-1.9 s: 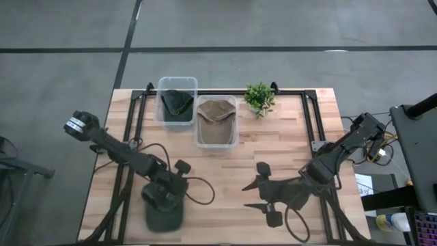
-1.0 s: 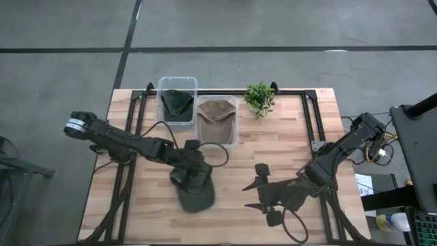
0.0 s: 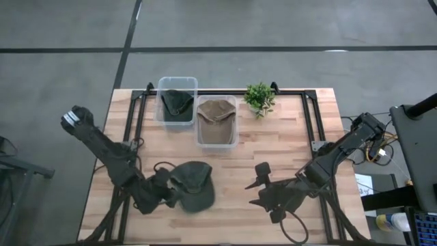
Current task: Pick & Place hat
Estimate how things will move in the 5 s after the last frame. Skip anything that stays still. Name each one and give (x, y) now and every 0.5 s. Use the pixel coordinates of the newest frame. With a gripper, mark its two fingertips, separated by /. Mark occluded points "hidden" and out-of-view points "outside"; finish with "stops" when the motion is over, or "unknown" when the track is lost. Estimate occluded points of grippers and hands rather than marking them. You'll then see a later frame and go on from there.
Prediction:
dark green cap: (193, 187) (193, 187) (193, 187) (196, 190) (190, 167) (171, 114) (164, 82) (173, 89) (178, 98) (179, 102) (178, 102)
robot's left gripper: (178, 194)/(182, 197) (175, 197)/(180, 199) (177, 194)/(181, 195) (183, 201)/(183, 201) (174, 177)/(174, 177) (158, 125)/(158, 125) (147, 95)/(147, 95) (157, 92)/(157, 92) (164, 104)/(165, 104) (159, 102)/(166, 104) (158, 97)/(159, 97)
robot's right gripper: (250, 202)/(246, 189) (250, 201)/(246, 189) (250, 201)/(246, 189) (250, 201)/(246, 189) (250, 201)/(246, 189) (249, 202)/(246, 190) (249, 202)/(245, 190) (248, 202)/(245, 190) (248, 202)/(245, 190) (245, 199)/(243, 186) (242, 192)/(241, 184)

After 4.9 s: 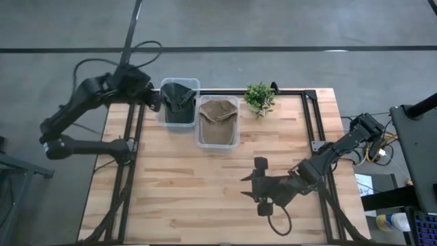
robot's left gripper: (157, 96)/(158, 96) (171, 110)/(171, 110) (176, 133)/(176, 133) (173, 143)/(173, 143) (166, 146)/(166, 146) (167, 149)/(167, 149) (168, 152)/(168, 152) stops
robot's right gripper: (242, 193)/(241, 183) (233, 180)/(233, 180) (240, 166)/(240, 166) (267, 152)/(267, 152) (272, 151)/(272, 151) (272, 158)/(272, 158) (273, 155)/(273, 155) (273, 143)/(273, 143) stops

